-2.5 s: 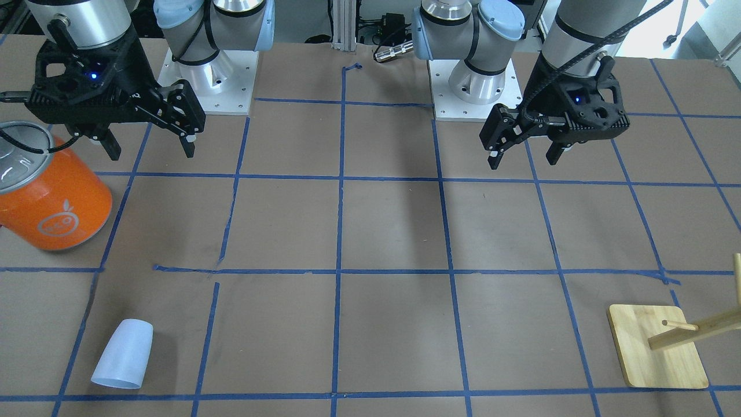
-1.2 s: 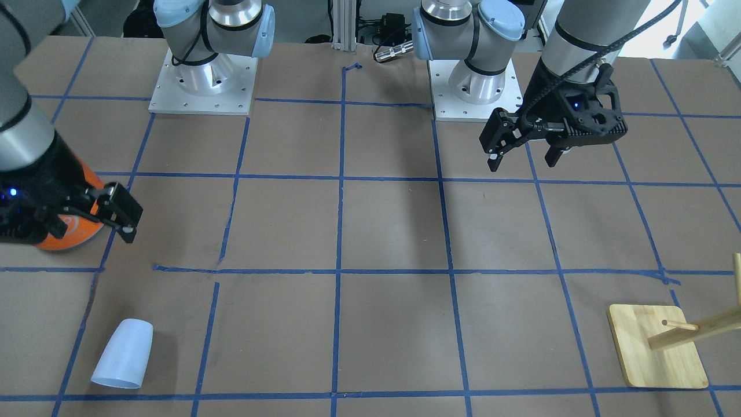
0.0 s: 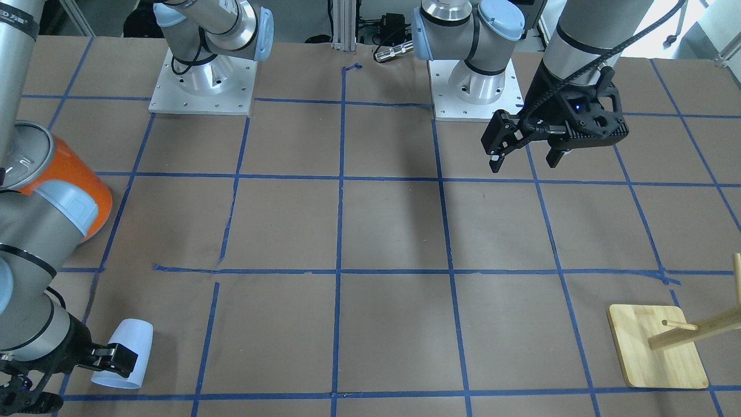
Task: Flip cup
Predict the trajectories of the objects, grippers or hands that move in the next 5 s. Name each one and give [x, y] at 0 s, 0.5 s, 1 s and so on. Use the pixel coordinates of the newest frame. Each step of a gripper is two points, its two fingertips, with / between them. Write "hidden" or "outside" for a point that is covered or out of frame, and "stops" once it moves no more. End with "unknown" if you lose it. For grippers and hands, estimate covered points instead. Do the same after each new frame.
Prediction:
light blue cup: [124, 354] [124, 354] [124, 354] [124, 354] [168, 350] [213, 346] [258, 342] [320, 307] [364, 281] stops
robot's left gripper: [546, 167]/[494, 171] [545, 168]/[494, 171] [546, 169]/[495, 172] [547, 169]/[497, 173] [553, 171]/[502, 176] [554, 169]/[504, 174] [575, 164]/[526, 172] [603, 162]/[555, 171] [599, 164]/[551, 172] stops
robot's right gripper: [125, 371]/[73, 368] [138, 374]/[87, 375] [146, 373]/[96, 375] [146, 371]/[105, 372] [140, 366]/[123, 366] [161, 365]/[143, 367] [268, 342]/[251, 348] [352, 299]/[342, 311] [384, 281]/[380, 294] [381, 276]/[382, 289] [379, 273]/[381, 286]

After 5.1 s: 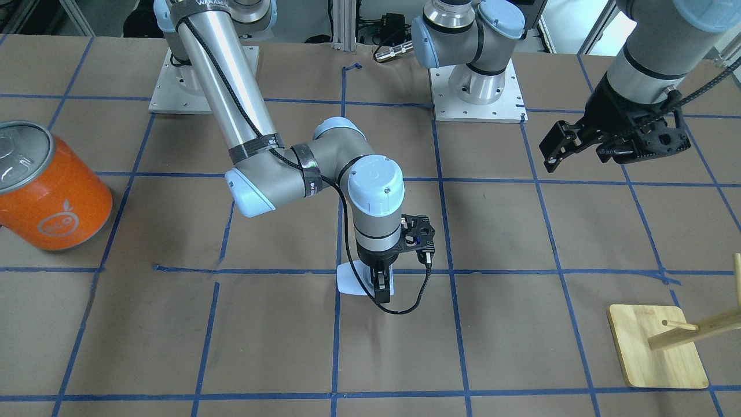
robot's left gripper: [595, 165]/[548, 172] [592, 166]/[545, 173] [589, 161]/[542, 169] [587, 168]/[540, 175] [593, 181]/[544, 184] [544, 220]/[496, 214] [467, 274]/[423, 264] [416, 294]/[377, 282] [401, 287]/[364, 278] [389, 284]/[354, 276] [374, 283]/[356, 279]
robot's right gripper: [379, 273]/[380, 286] [376, 270]/[378, 285] [376, 263]/[378, 289] [375, 253]/[377, 280] [350, 227]/[341, 258] [279, 186]/[236, 223] [228, 145]/[167, 169] [208, 149]/[141, 157] [193, 147]/[127, 149] stops

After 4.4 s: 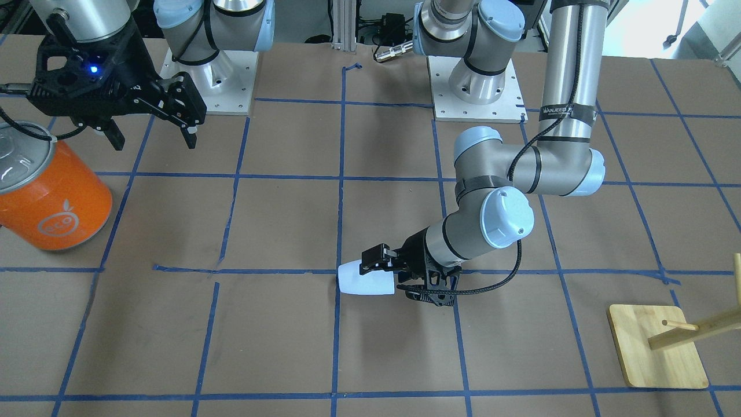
light blue cup: [366, 277] [367, 278] [389, 287] [413, 298] [451, 310] [507, 326] [536, 334] stops
robot's left gripper: [392, 285]/[356, 276] [379, 283]/[354, 278] [374, 289]/[364, 289] [388, 300]/[385, 301] [437, 318]/[433, 319] [496, 341]/[492, 341] [516, 345]/[512, 345] [516, 349]/[512, 349] [532, 336]/[499, 337] [545, 283]/[494, 289] [562, 203]/[508, 210]

